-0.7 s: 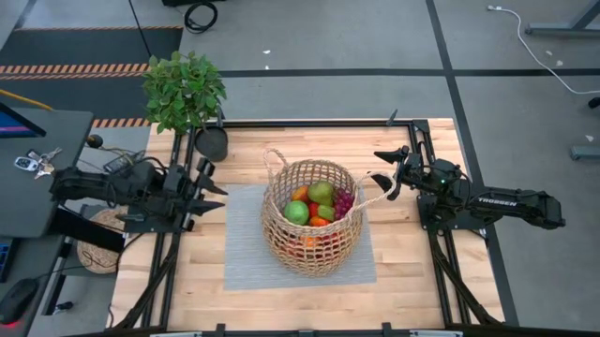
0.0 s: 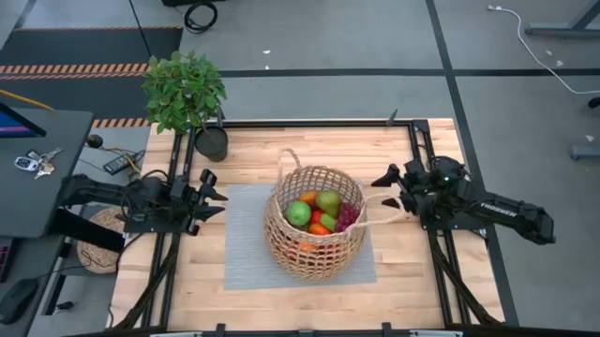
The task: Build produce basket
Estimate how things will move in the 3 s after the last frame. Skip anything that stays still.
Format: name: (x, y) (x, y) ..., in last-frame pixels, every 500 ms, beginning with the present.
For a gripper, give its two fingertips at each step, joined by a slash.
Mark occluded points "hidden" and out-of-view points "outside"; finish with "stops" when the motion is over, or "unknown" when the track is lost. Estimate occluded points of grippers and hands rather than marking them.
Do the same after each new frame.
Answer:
robot's right gripper: (380, 202)/(370, 185) (398, 207)/(382, 187) (385, 177)/(381, 158) stops

